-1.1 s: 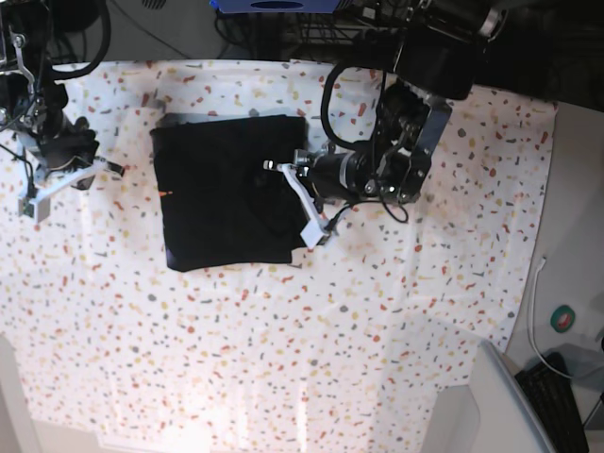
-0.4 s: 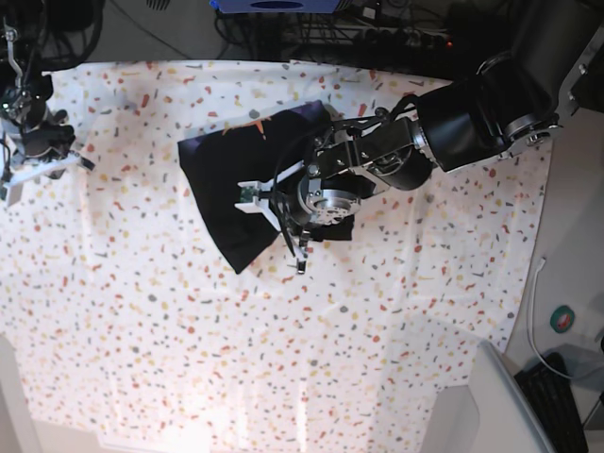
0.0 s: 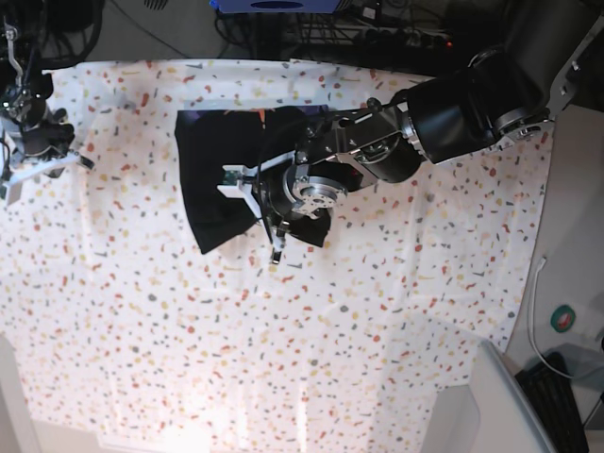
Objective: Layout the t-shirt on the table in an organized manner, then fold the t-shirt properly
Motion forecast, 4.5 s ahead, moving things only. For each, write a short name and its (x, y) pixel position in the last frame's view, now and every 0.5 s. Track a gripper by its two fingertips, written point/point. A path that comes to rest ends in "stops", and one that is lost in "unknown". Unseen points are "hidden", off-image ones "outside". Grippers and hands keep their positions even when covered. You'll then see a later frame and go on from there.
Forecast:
black t-shirt: (253, 176) (245, 167) (243, 161) (241, 158) (240, 154) stops
robot's left gripper: (264, 215)/(265, 209) (251, 207)/(252, 202) (248, 208)/(249, 203) (246, 227)/(251, 202) (286, 334)/(258, 288) (292, 173)/(292, 173) (283, 147)/(283, 147) (385, 107)/(385, 107) (405, 2)/(405, 2) outside
robot's right gripper: (52, 178)/(52, 178) (52, 179)/(52, 179) (52, 179)/(52, 179) (52, 182)/(52, 182) (74, 175)/(74, 175) (212, 137)/(212, 137) (198, 120)/(198, 120) (117, 48)/(117, 48) outside outside

